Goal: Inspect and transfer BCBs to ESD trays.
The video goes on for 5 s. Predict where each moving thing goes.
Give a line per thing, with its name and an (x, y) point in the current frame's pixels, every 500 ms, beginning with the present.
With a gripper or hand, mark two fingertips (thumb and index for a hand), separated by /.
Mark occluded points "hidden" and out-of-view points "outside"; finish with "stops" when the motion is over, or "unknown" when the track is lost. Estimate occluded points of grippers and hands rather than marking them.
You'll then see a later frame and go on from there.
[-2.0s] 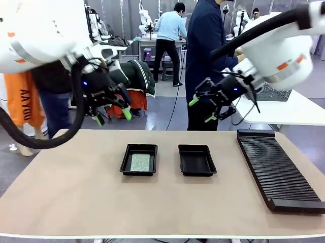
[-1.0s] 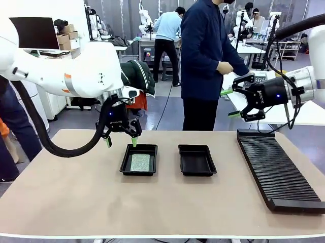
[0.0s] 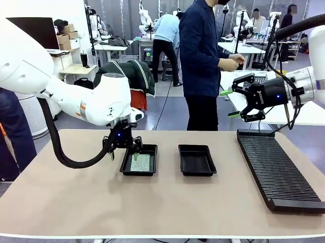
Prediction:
black plastic tray: (139, 159) (139, 159) (139, 159) (139, 159) (139, 159) (140, 158) (140, 158) (141, 158) (140, 157) (138, 153) (139, 150)
green circuit board: (140, 163) (140, 163) (140, 163) (140, 163) (140, 163) (141, 162) (141, 162) (142, 161) (141, 160) (141, 157) (142, 154)
hand on the left: (236, 63)/(238, 66) (265, 78)/(266, 82) (261, 81)/(263, 85) (271, 68)/(273, 71) (261, 47)/(264, 49) (259, 46)/(264, 48) (237, 64)/(239, 67) (238, 63)/(240, 66) (249, 55)/(251, 58) (254, 52)/(257, 56) (254, 51)/(257, 55)
hand on the right: (241, 59)/(244, 62) outside outside outside outside (256, 47)/(263, 44) (251, 53)/(265, 44) (252, 53)/(265, 44) (251, 52)/(259, 51) (250, 49)/(254, 50) (249, 49)/(253, 49)
robot's left gripper: (135, 159)/(114, 158) (131, 160)/(113, 160) (130, 161)/(116, 161) (128, 160)/(120, 161) (126, 161)/(124, 161) (126, 160)/(125, 160) (127, 159)/(126, 159) (127, 159)/(126, 159) (127, 156)/(126, 156) (125, 152)/(124, 152) (126, 150)/(125, 150)
robot's right gripper: (228, 115)/(221, 94) (228, 115)/(221, 94) (228, 115)/(221, 94) (228, 115)/(222, 94) (230, 122)/(221, 103) stops

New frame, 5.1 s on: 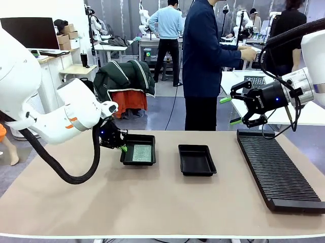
black plastic tray: (139, 150) (126, 146) (101, 146) (81, 148) (71, 154) (68, 159) (67, 162) stops
green circuit board: (142, 153) (128, 150) (103, 150) (84, 153) (74, 158) (71, 163) (71, 166) stops
green circuit board: hidden hidden (255, 52) (255, 49) (251, 50) (242, 61) (235, 80) (250, 109) (266, 137) (268, 148) (268, 150)
hand on the left: (254, 51)/(257, 55) (254, 51)/(257, 55) (253, 52)/(256, 56) (254, 46)/(256, 54) (254, 47)/(257, 52) (244, 57)/(246, 63) (226, 73)/(228, 81) (205, 90)/(205, 96) (184, 107)/(183, 111) (176, 110)/(174, 113) (170, 110)/(168, 114)
hand on the right: (248, 49)/(252, 49) (247, 49)/(252, 50) (248, 48)/(253, 49) (246, 48)/(251, 47) (241, 52)/(246, 52) (235, 59)/(240, 61) (234, 70)/(238, 76) (251, 100)/(255, 105) (268, 131)/(273, 134) (271, 142)/(275, 146) (270, 139)/(278, 143)
robot's left gripper: (125, 150)/(125, 150) (115, 147)/(115, 147) (86, 148)/(85, 148) (65, 149)/(65, 149) (58, 154)/(58, 154) (55, 160)/(54, 160) (54, 162)/(54, 162) (57, 161)/(51, 163) (54, 151)/(37, 154) (50, 131)/(29, 131) (50, 129)/(29, 129)

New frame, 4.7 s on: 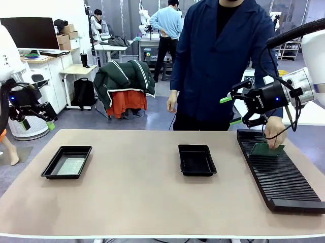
hand on the left: (174, 109)/(172, 112) (167, 111)/(165, 114) (171, 117)/(169, 121) (175, 123)/(173, 127) (193, 115)/(191, 120) (211, 108)/(209, 112) (215, 111)/(212, 115) (217, 116)/(214, 120) (218, 115)/(215, 119) (217, 110)/(215, 115) (219, 109)/(216, 114)
hand on the right: (270, 145)/(275, 148) (270, 135)/(281, 139) (247, 117)/(254, 122) (224, 99)/(227, 104) outside outside outside outside outside outside outside
robot's right gripper: (230, 122)/(221, 102) (230, 122)/(221, 102) (230, 122)/(221, 102) (230, 122)/(221, 102) (231, 121)/(222, 102) (273, 98)/(259, 86) (314, 76)/(315, 76) outside outside outside outside

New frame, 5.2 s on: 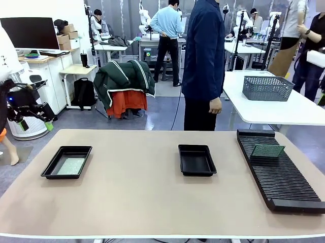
hand on the left: (221, 109)/(218, 114) (224, 110)/(221, 114) (223, 111)/(220, 115) (222, 114)/(219, 118) (222, 117)/(219, 121) (222, 117)/(219, 121) (221, 117)/(218, 121) (221, 117)/(218, 121) (222, 117)/(219, 121) stops
robot's right gripper: (319, 108)/outside (305, 126)/(316, 141) (293, 133)/(303, 147) (280, 140)/(288, 154) (272, 144)/(278, 157) (267, 145)/(274, 158) (267, 143)/(272, 155) (267, 144)/(272, 155) (267, 145)/(271, 154) (268, 145)/(270, 152) (268, 147)/(270, 152)

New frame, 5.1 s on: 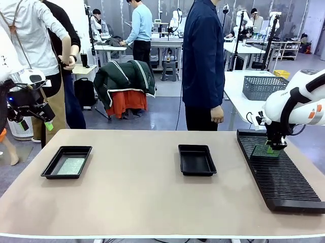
green circuit board: (268, 151) (268, 150) (267, 150) (268, 148) (273, 136) (289, 112) (300, 95) (295, 95) (278, 102) (260, 109) (230, 132)
hand on the left: (223, 119)/(220, 123) (221, 119)/(218, 123) (220, 119)/(217, 123) (220, 118)/(217, 122) (221, 117)/(218, 121) (220, 115)/(217, 119) (217, 112)/(214, 116) (215, 110)/(213, 114) (215, 108)/(213, 112) stops
robot's right gripper: (267, 147)/(269, 152) (268, 148)/(269, 151) (268, 148)/(268, 150) (268, 149)/(268, 150) (273, 136)/(273, 136) (295, 106)/(295, 106) (303, 92)/(303, 93) (301, 93)/(301, 93) (294, 95)/(295, 95) (261, 107)/(261, 107) (230, 132)/(230, 132)

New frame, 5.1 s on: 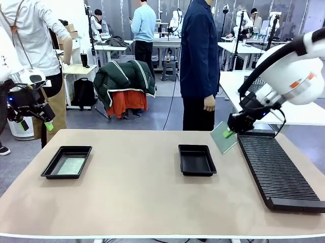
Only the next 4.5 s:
green circuit board: (224, 138) (204, 150) (198, 155) (193, 159) (192, 159) (193, 160) (193, 160) (193, 162) (194, 165) (194, 165)
hand on the left: (214, 107)/(212, 111) (215, 108)/(212, 112) (216, 111)/(214, 115) (218, 113)/(216, 117) (221, 116)/(218, 120) stops
robot's right gripper: (226, 136)/(225, 136) (206, 149)/(205, 149) (199, 159)/(199, 158) (194, 159)/(194, 159) (194, 159)/(193, 158) (194, 159)/(193, 158) (195, 160)/(192, 158) (198, 161)/(192, 157) (209, 158)/(198, 154) (222, 153)/(206, 150)

